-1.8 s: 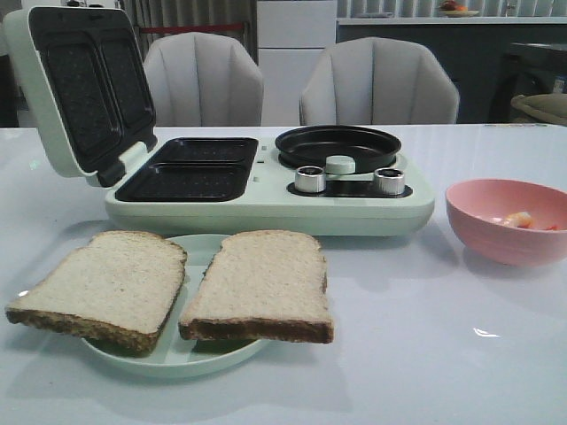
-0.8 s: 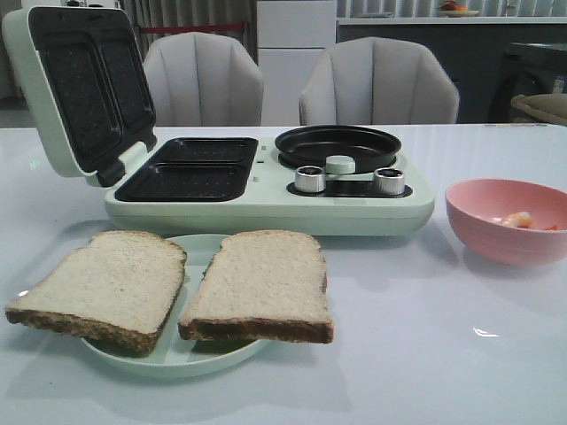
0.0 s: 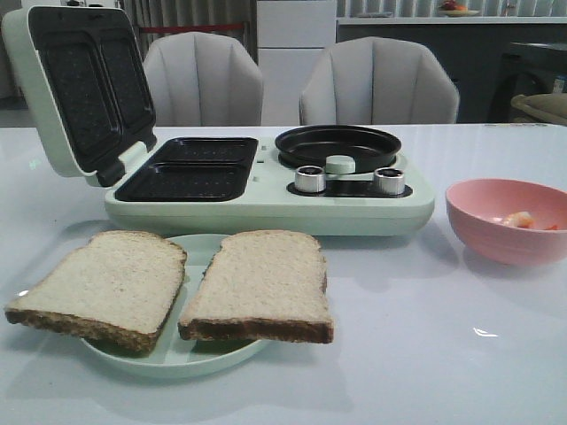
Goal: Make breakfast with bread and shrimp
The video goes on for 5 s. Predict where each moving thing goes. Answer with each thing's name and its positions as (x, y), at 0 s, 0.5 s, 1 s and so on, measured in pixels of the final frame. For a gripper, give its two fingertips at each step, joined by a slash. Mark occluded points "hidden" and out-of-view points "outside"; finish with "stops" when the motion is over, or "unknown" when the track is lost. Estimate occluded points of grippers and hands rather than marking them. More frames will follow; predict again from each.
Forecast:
bread slice: (103, 289) (103, 289) (103, 289) (103, 289) (103, 289) (103, 289) (103, 289) (103, 289) (103, 289) (115, 283) (130, 236)
robot's left gripper: outside outside outside outside outside outside outside (42, 282)/(8, 372) (55, 282)/(22, 366) (80, 275)/(56, 339) (55, 267)/(48, 290)

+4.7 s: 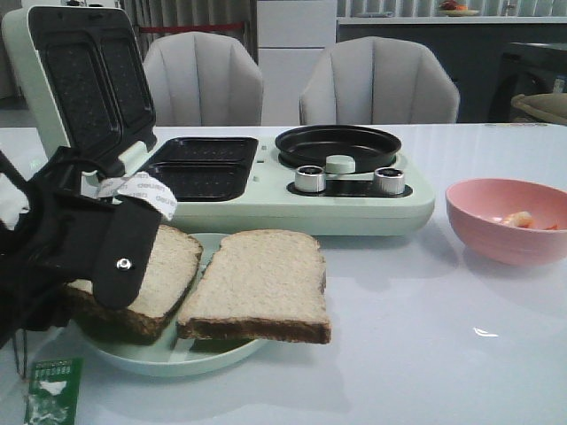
bread slice: (124, 279) (135, 201) (145, 124) (171, 72) (187, 66) (195, 84) (202, 105) (200, 128) (202, 140) (201, 147) (200, 149)
robot's left gripper: (70, 290)/(57, 323) (37, 222)/(32, 245) (84, 100)/(84, 119) (117, 39)/(120, 56) (145, 40)/(148, 54) (170, 63)/(173, 74) (169, 94)/(171, 105) (171, 134)/(173, 145) (177, 129)/(185, 161) (148, 131)/(167, 166) (133, 87)/(165, 117)

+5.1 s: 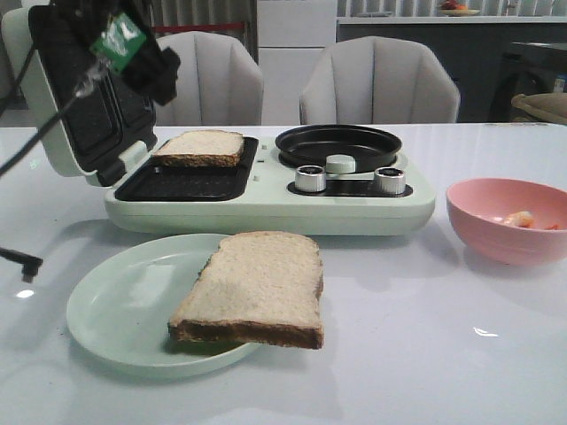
robot's left gripper: (130, 68)/(166, 96) outside outside outside outside stops

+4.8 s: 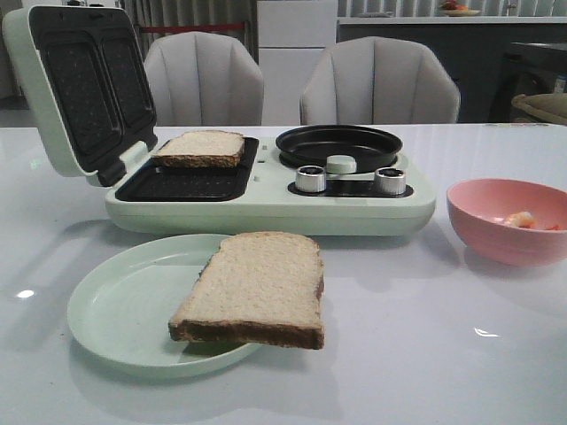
bread slice: (253, 290) (253, 290) (253, 290) (253, 290) (253, 290) (253, 290) (251, 288) (231, 233) (190, 115) (176, 105) (178, 125)
robot's right gripper: outside outside (536, 152)/outside (377, 185)/(415, 223) (327, 232)/(358, 270) (308, 257)/(339, 294) (283, 256)/(307, 287) (267, 202)/(278, 226) (230, 77)/(238, 100) (192, 65)/(210, 79) (192, 117)/(210, 128)

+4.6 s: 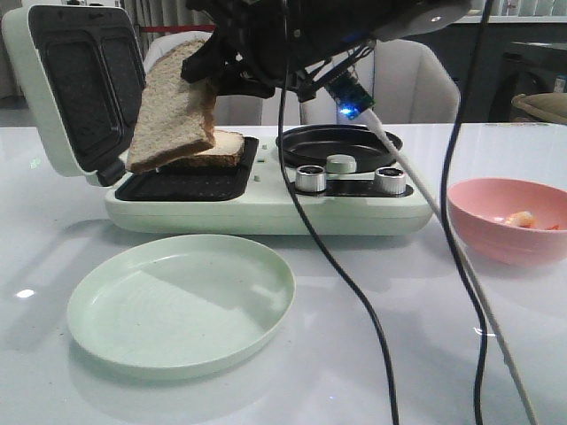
bread slice: (175, 108) (179, 129) (183, 151) (186, 163) stops
robot's right gripper: (188, 71)/(206, 84) (197, 122)/(215, 131) (182, 130)/(224, 139) (208, 121)/(251, 121) (292, 25)/(340, 18) outside outside outside outside outside outside

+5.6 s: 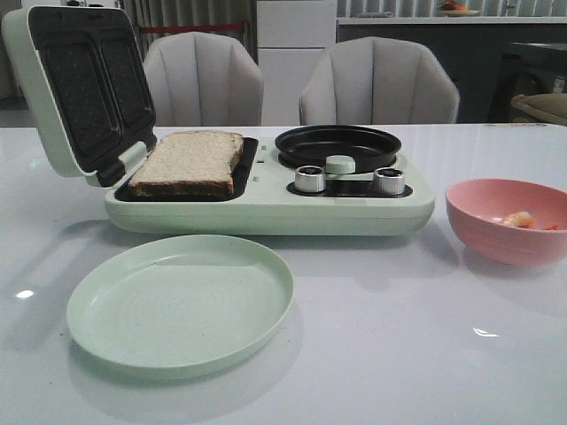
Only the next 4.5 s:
mint green breakfast maker lid: (81, 93) (81, 93) (81, 93) (81, 93) (81, 93) (82, 93) (105, 102) (155, 124) (198, 143) (196, 140)
robot's left gripper: outside outside outside outside/(1, 21) outside/(19, 25) (44, 75)/(65, 51) (71, 56)/(82, 42) (205, 64)/(218, 51) (244, 132)/(252, 128) (230, 110)/(238, 107)

